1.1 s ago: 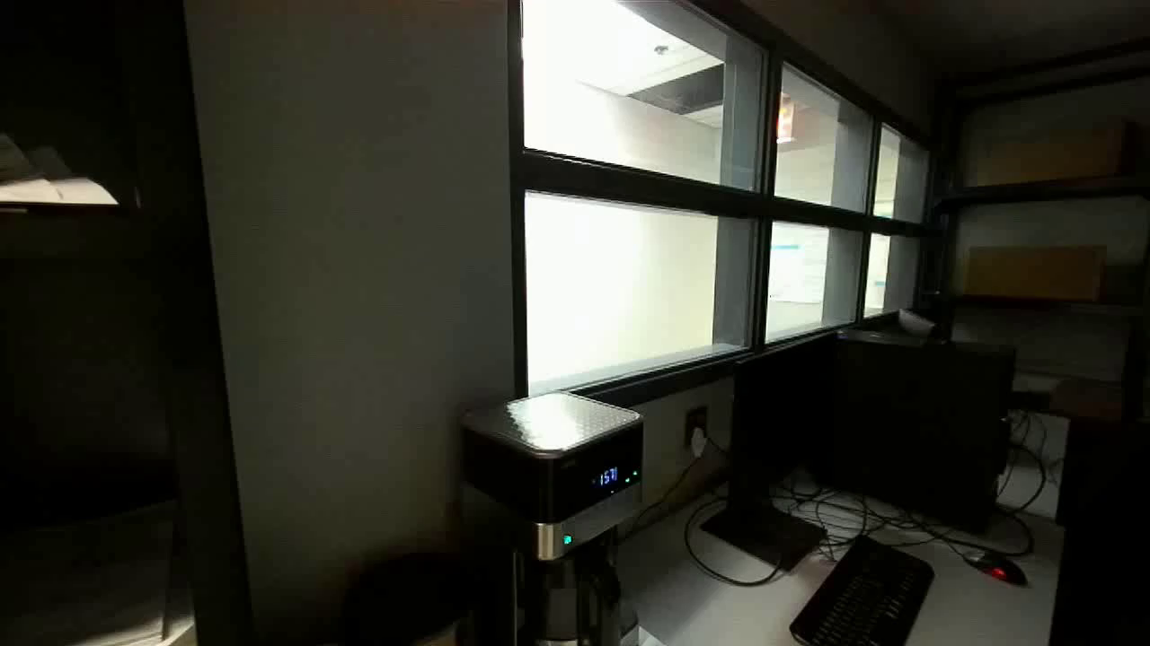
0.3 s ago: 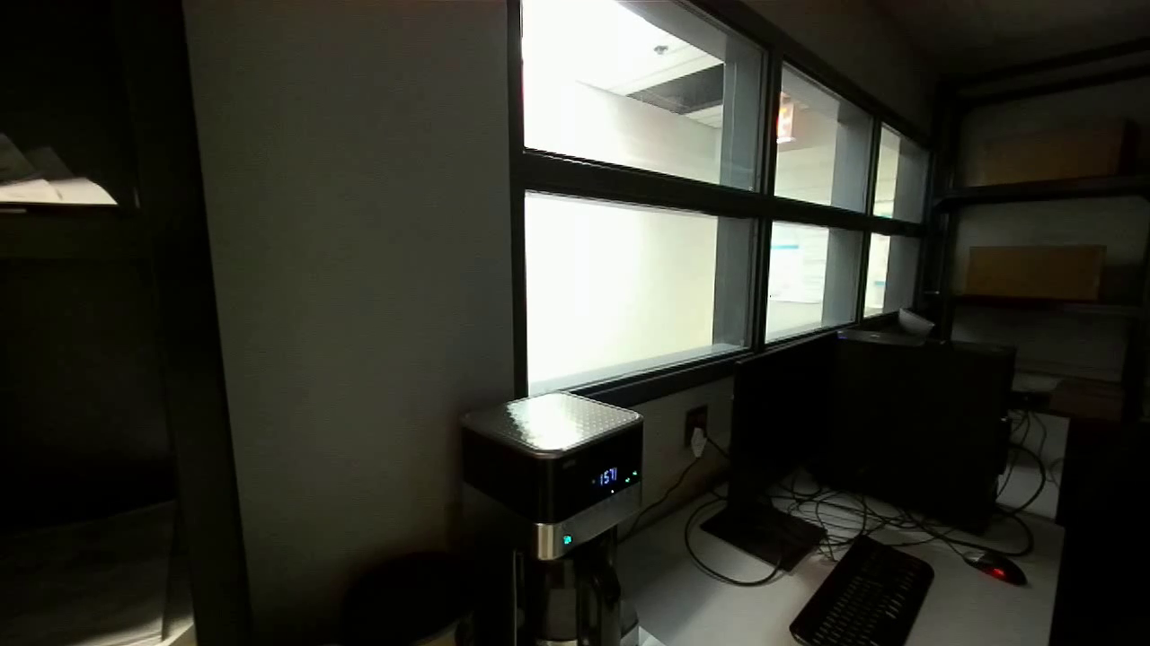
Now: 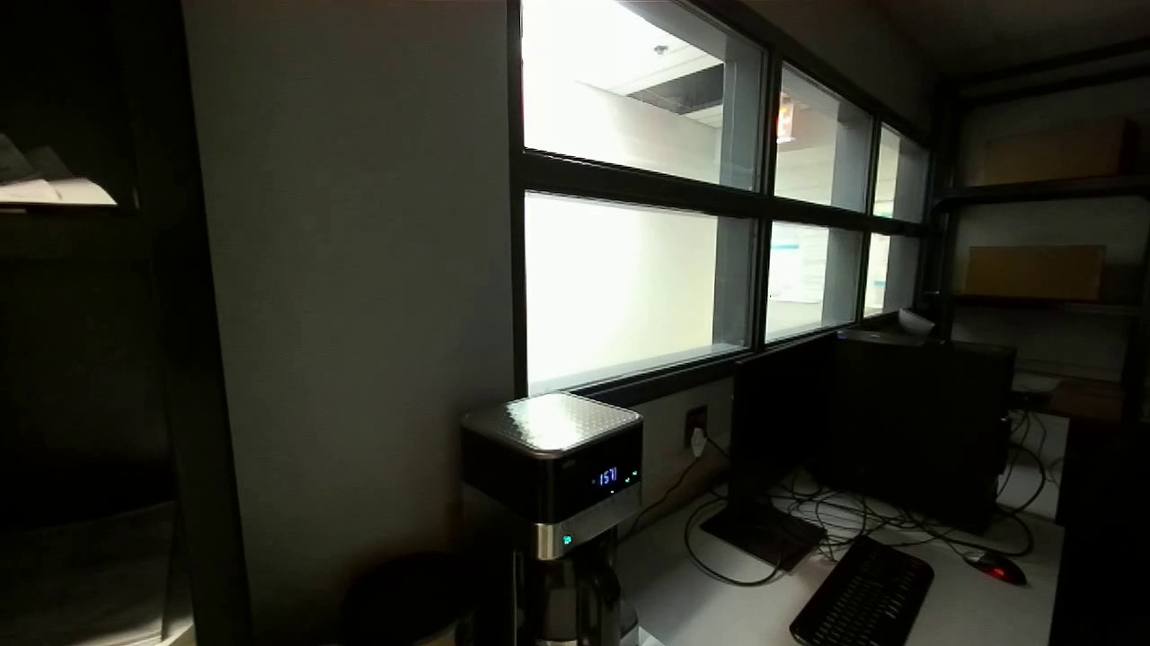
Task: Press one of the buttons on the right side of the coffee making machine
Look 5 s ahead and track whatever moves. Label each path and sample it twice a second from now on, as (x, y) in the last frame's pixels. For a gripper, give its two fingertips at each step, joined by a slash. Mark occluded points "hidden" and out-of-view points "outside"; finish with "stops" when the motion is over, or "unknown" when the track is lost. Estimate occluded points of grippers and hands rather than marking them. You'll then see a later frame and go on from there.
gripper: outside outside (1091, 482)/(1098, 508) (946, 502)/(946, 507) (833, 506)/(833, 507) (747, 490)/(747, 490) (694, 486)/(694, 486) (661, 487)/(660, 487) (644, 485)/(644, 486) (636, 492)/(635, 493) (635, 492)/(634, 492)

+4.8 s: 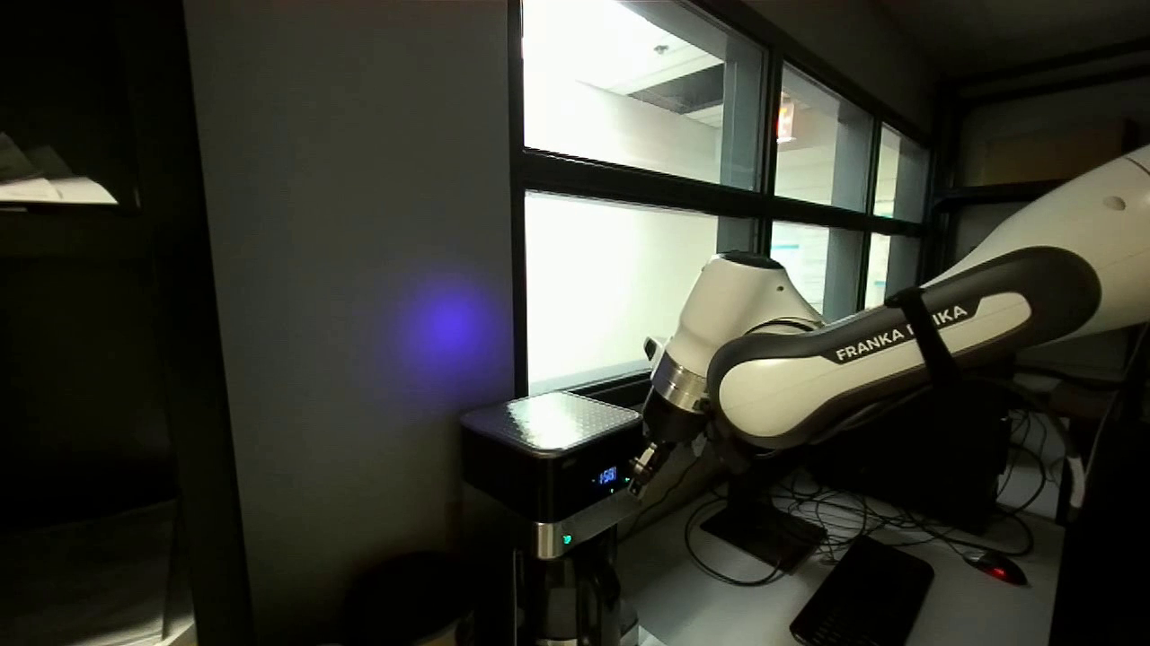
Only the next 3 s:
gripper: (635, 492)/(635, 492) (634, 492)/(634, 492) (633, 498)/(633, 498) (632, 505)/(632, 506) (632, 501)/(632, 502) (646, 470)/(645, 471) (696, 494)/(696, 494)

